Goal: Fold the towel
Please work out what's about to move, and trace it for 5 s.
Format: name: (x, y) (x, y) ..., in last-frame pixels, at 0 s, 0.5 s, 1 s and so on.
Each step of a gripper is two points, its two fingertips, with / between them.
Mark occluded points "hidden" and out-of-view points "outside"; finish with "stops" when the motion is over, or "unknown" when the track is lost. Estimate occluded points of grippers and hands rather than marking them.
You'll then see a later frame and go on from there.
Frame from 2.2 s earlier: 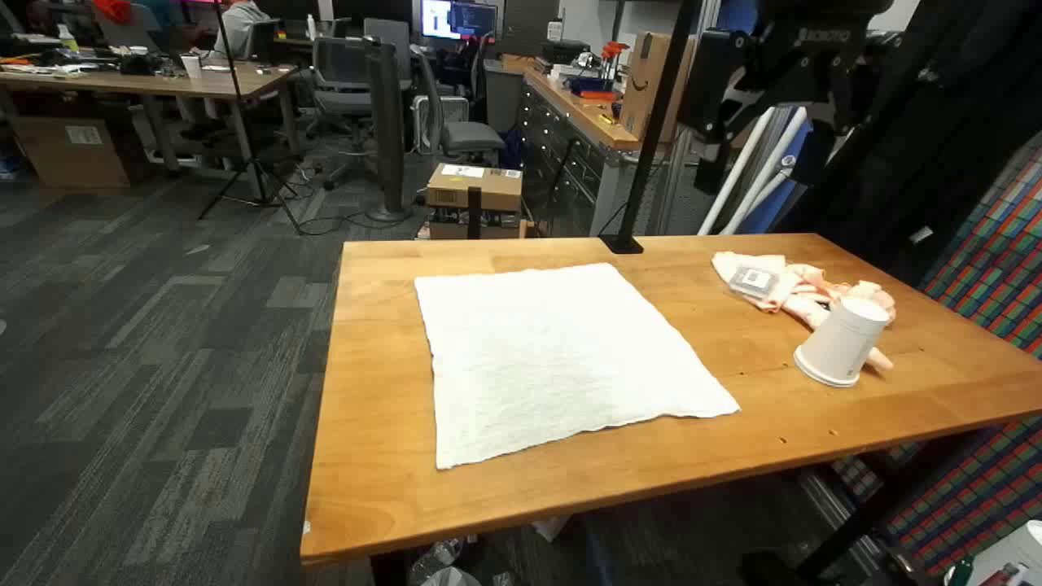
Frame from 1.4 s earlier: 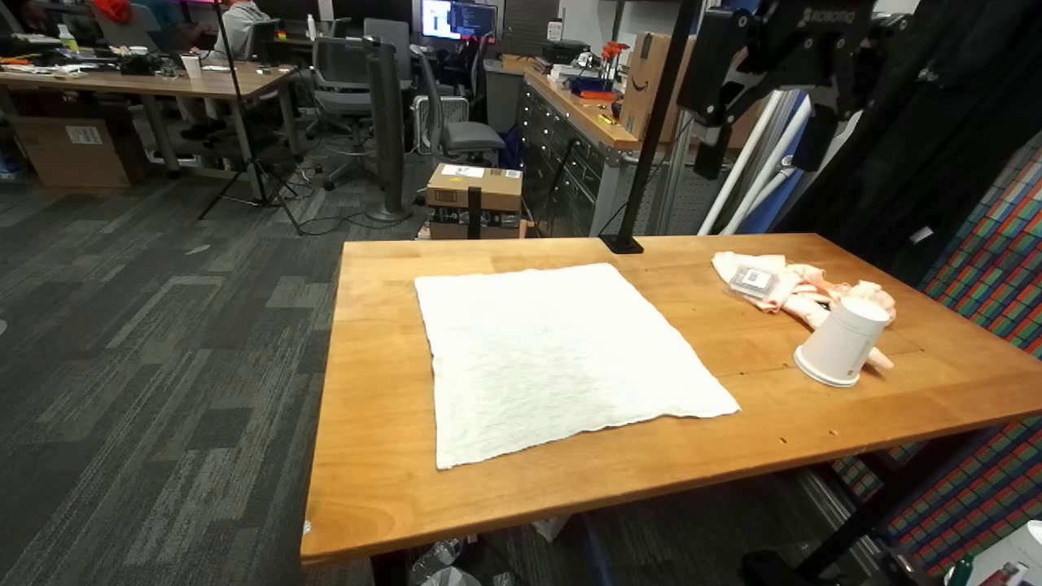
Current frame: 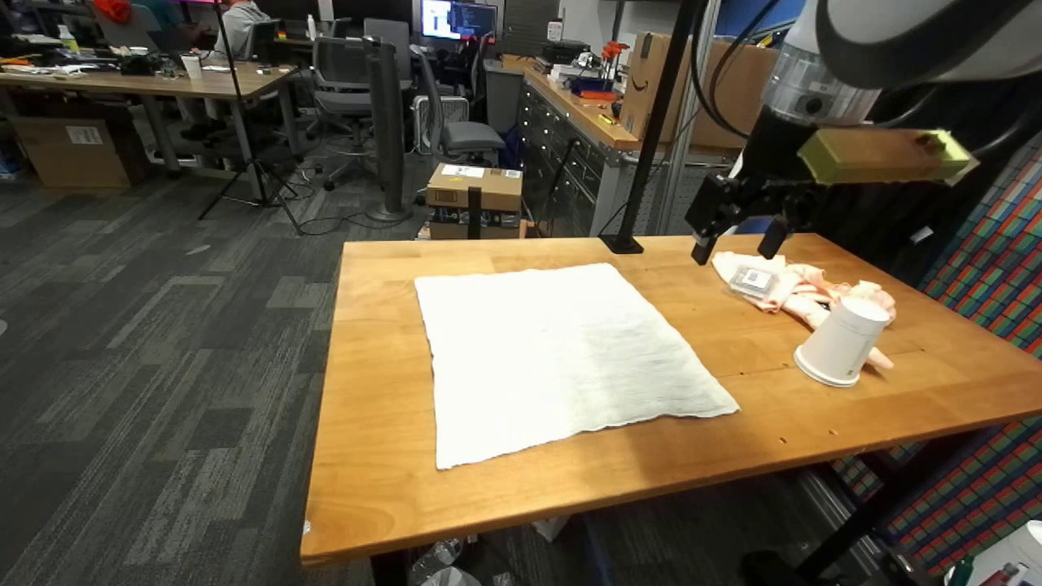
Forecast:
white towel: (557, 356) (557, 356) (557, 356) (557, 356) (558, 356) (559, 356) (567, 359) (593, 368) (620, 377) (622, 379) (601, 375)
gripper: (763, 253)/(702, 260) (761, 298)/(702, 303) (758, 323)/(701, 329) (752, 349)/(696, 354) (745, 377)/(690, 382) (744, 395)/(689, 400) (738, 397)/(700, 400) (738, 407)/(731, 407) (802, 409)/(794, 410) (776, 339)/(767, 342) (688, 304)/(680, 307)

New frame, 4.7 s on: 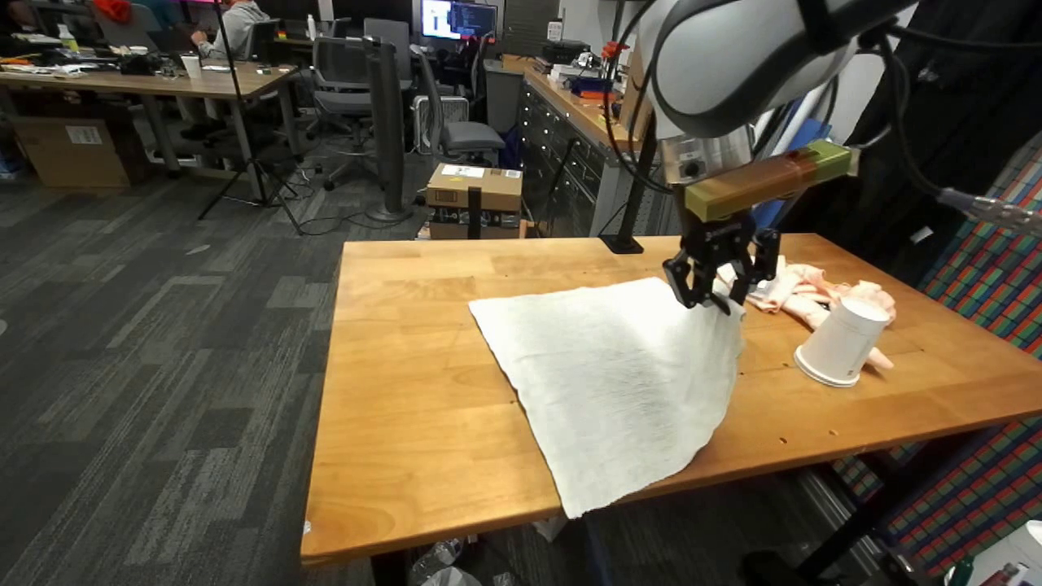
white towel: (615, 378) (588, 373) (578, 367) (570, 360) stops
gripper: (738, 315)/(730, 318) (644, 295)/(637, 298) (579, 270)/(572, 272) (547, 254)/(539, 256) (528, 257)/(503, 263) (559, 239)/(506, 249) (603, 218)/(553, 221) (643, 215)/(595, 217) (642, 238)/(596, 241) (646, 266)/(602, 268) (650, 260)/(606, 261)

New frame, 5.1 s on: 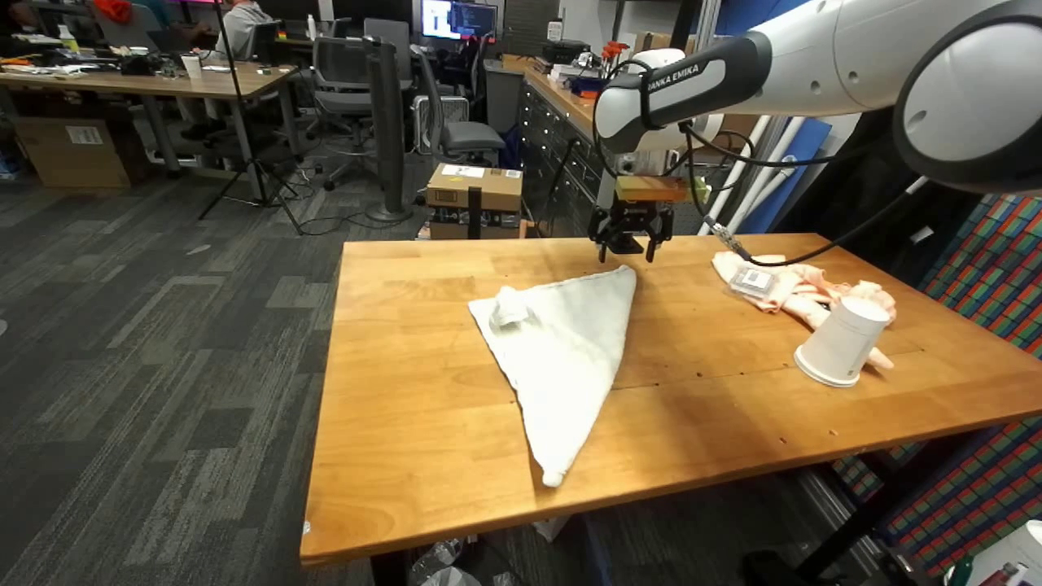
white towel: (563, 355) (563, 355) (563, 355) (564, 352) (567, 343) (566, 344) (561, 356) (556, 367) (566, 393) (575, 408) (581, 412)
gripper: (649, 262)/(606, 263) (646, 286)/(602, 286) (636, 288)/(611, 289) (619, 281)/(617, 281) (611, 242)/(609, 242) (603, 221)/(601, 221) (591, 243)/(588, 243) (596, 338)/(593, 339) (632, 437)/(627, 437) (664, 449)/(614, 452) (673, 448)/(606, 452)

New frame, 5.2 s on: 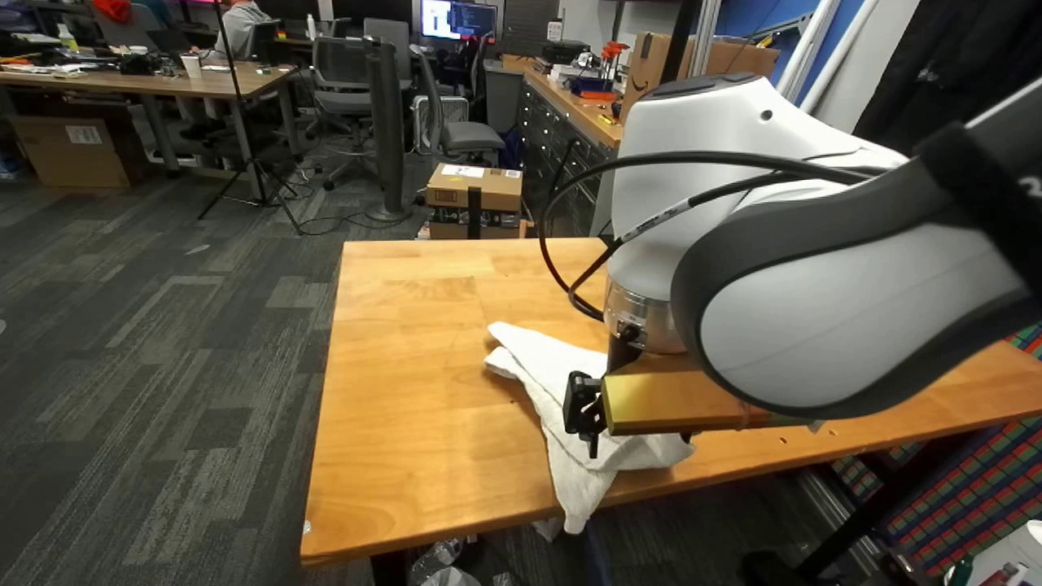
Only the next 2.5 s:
gripper: (675, 445)/(595, 451) (645, 457)/(605, 462) (621, 465)/(617, 466) (613, 474)/(608, 475) (613, 476)/(601, 479) (621, 473)/(594, 480)

